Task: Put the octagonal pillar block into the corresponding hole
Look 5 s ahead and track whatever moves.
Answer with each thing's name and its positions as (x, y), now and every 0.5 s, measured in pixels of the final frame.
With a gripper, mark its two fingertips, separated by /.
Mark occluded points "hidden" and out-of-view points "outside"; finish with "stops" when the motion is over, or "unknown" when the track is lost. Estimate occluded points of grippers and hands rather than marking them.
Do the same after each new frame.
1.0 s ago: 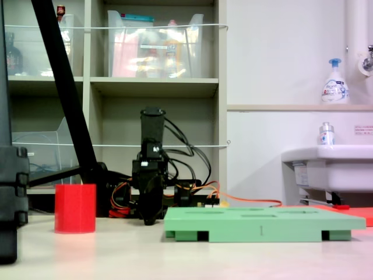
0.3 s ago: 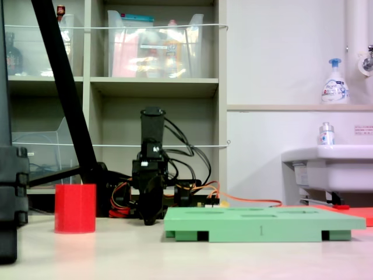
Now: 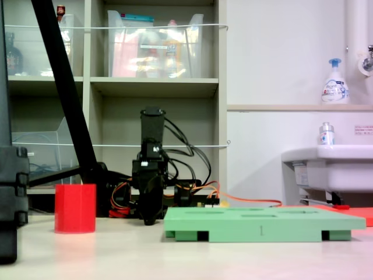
red octagonal pillar block: (75, 208) (75, 208) (75, 208) (75, 208) (75, 208) (75, 208) (76, 208) (78, 207) (88, 199) (141, 162) (218, 164)
black robot gripper: (147, 223)/(152, 223) (128, 209)/(143, 210) (88, 171)/(129, 177) (65, 143)/(112, 158) (44, 147)/(107, 180) (40, 176)/(107, 209) (32, 186)/(106, 213) (53, 192)/(104, 207) (65, 186)/(115, 198) (123, 150)/(169, 156) (198, 156)/(241, 155)

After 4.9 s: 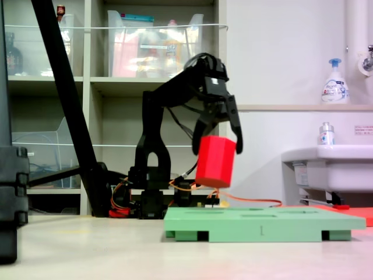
red octagonal pillar block: (216, 162) (230, 179) (243, 185) (245, 187) (245, 187) (248, 194) (247, 201) (245, 206) stops
black robot gripper: (196, 153)/(239, 152) (212, 170)/(254, 169) (224, 178)/(267, 175) (226, 180)/(269, 178) (226, 180)/(268, 180) (228, 186)/(270, 188) (227, 191)/(270, 194) (201, 153)/(263, 173) (178, 89)/(236, 102) (165, 141)/(202, 149) (153, 193)/(169, 196)

